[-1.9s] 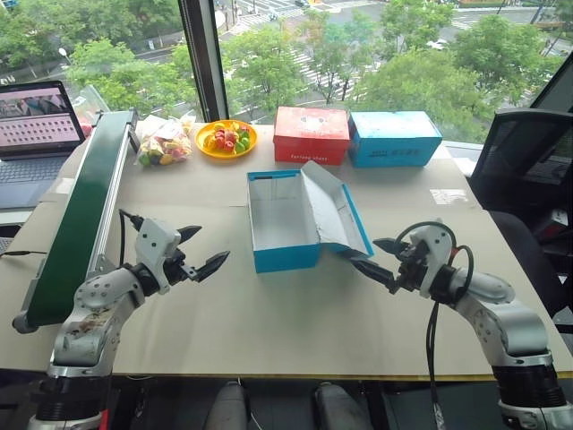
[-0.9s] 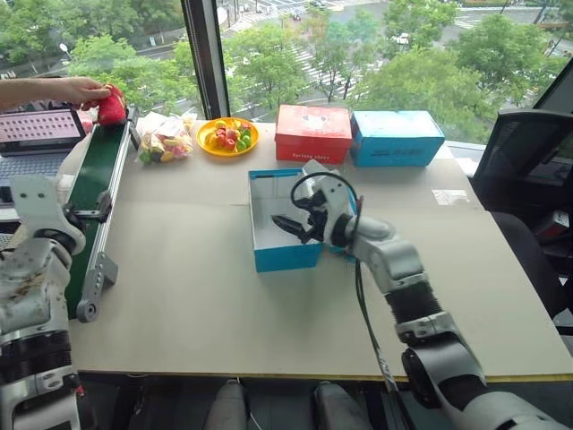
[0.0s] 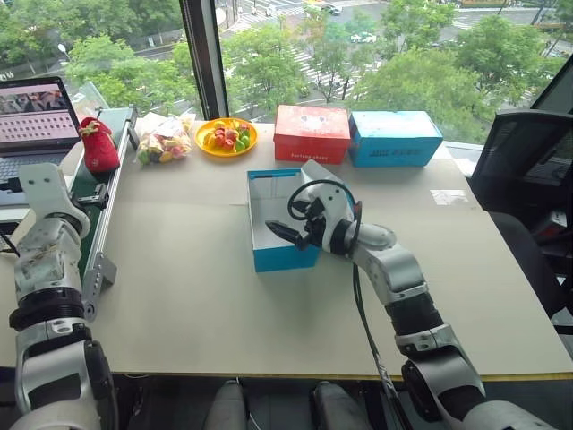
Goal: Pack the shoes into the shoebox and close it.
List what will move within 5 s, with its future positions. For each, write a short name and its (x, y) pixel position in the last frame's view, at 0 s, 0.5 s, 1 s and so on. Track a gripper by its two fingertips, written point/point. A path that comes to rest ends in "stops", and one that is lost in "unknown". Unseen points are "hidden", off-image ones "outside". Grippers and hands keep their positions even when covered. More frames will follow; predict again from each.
red shoe with cream laces: (99, 146) (88, 172) (82, 197) (122, 137) (214, 134) (272, 141) (292, 142) (303, 147) (307, 144) (302, 135) (280, 142)
left gripper: (44, 182)/(102, 184) (43, 176)/(94, 179) (64, 199)/(97, 204) (106, 150)/(130, 145) (203, 147)/(214, 141) (261, 152)/(269, 148) (281, 154)/(289, 150) (293, 159)/(301, 155) (297, 158)/(304, 154) (292, 152)/(300, 147) (230, 150)/(252, 154)
right gripper: (290, 204)/(265, 222) (293, 197)/(269, 217) (294, 195)/(269, 216) (299, 183)/(273, 197) (301, 164)/(293, 157) (311, 167)/(307, 158) (313, 164)/(310, 154) (311, 155)/(306, 144) (308, 145)/(303, 134) (309, 142)/(303, 131) (292, 146)/(286, 142)

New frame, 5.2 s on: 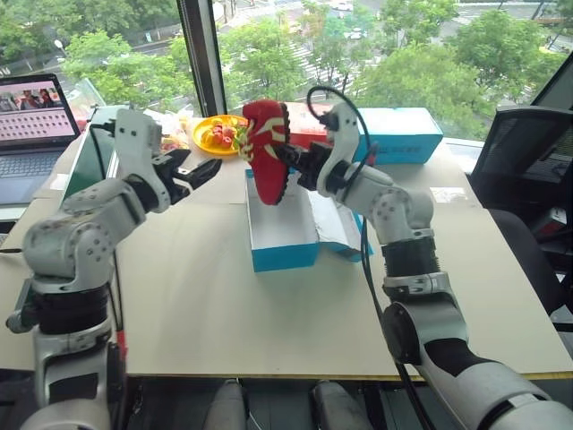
red shoe with cream laces: (267, 150) (272, 180) (281, 199) (289, 214) (290, 215) (290, 215) (287, 214) (288, 214) stops
red shoe with cream laces: hidden hidden hidden hidden hidden (114, 118) (102, 142) (92, 171) (85, 201) (164, 163) (232, 121)
left gripper: (191, 150)/(222, 160) (199, 171)/(229, 188) (208, 187)/(237, 211) (196, 199)/(227, 224) (107, 194)/(152, 203) (61, 195)/(120, 199) (49, 204)/(108, 205) (37, 218)/(94, 218) (49, 223)/(98, 224) (145, 180)/(179, 180) (223, 142)/(248, 141)
right gripper: (280, 150)/(274, 150) (279, 175)/(273, 178) (281, 192)/(275, 196) (279, 197)/(270, 205) (261, 168)/(239, 193) (254, 190)/(234, 216) (275, 197)/(253, 222) (282, 200)/(260, 223) (283, 199)/(261, 223) (270, 184)/(257, 187) (284, 172)/(277, 160)

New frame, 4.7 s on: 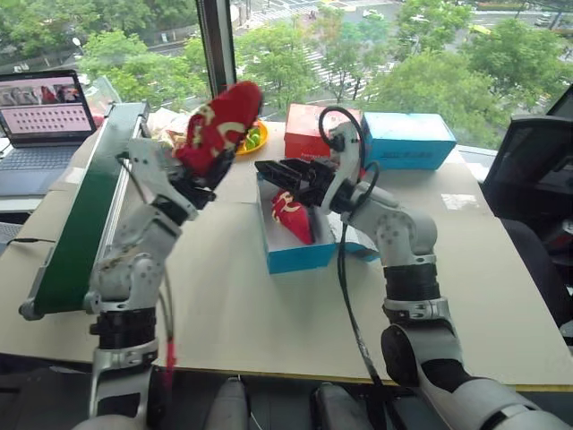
red shoe with cream laces: (218, 130) (241, 115) (269, 113) (290, 113) (301, 116) (305, 128) (289, 177) (278, 209) (276, 224) (273, 242) (274, 242)
blue shoebox with hinged lid: (295, 221) (293, 221) (291, 221) (290, 221) (290, 221) (288, 221) (289, 221) (291, 221) (288, 227) (284, 233) (285, 232)
left gripper: (203, 150)/(232, 149) (236, 136)/(258, 135) (268, 134)/(286, 135) (290, 136)/(308, 138) (294, 135)/(322, 139) (253, 141)/(287, 149) (215, 167)/(250, 184) (214, 205)/(246, 229) (218, 222)/(249, 247) (215, 224)/(248, 250) (221, 205)/(246, 236)
right gripper: (261, 174)/(254, 163) (299, 170)/(293, 157) (312, 144)/(306, 128) (312, 121)/(305, 103) (317, 122)/(311, 108) (320, 128)/(314, 120) (298, 168)/(292, 166) (283, 196)/(276, 199) (276, 214)/(270, 219) (269, 228)/(261, 241) (348, 235)/(338, 251)

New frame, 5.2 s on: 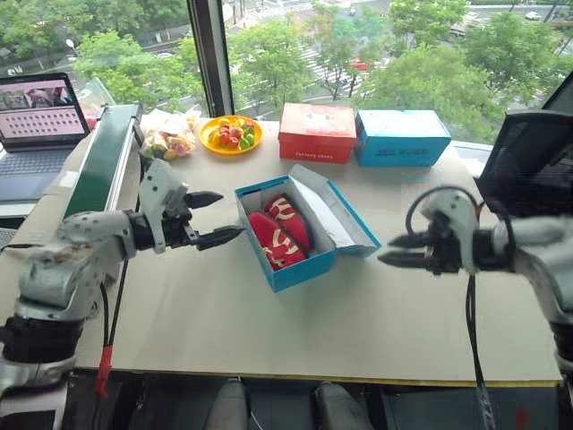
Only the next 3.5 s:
left gripper: (224, 196)/(245, 228) (224, 179)/(242, 216) (186, 196)/(207, 234) (150, 178)/(179, 217) (149, 173)/(180, 211) (155, 172)/(186, 210) (179, 182)/(207, 216) (192, 197)/(219, 225)
right gripper: (387, 243)/(377, 258) (364, 279)/(355, 279) (346, 250)/(338, 250) (345, 202)/(339, 198) (291, 208)/(284, 208) (247, 236)/(239, 241) (313, 211)/(300, 231) (364, 208)/(345, 231)

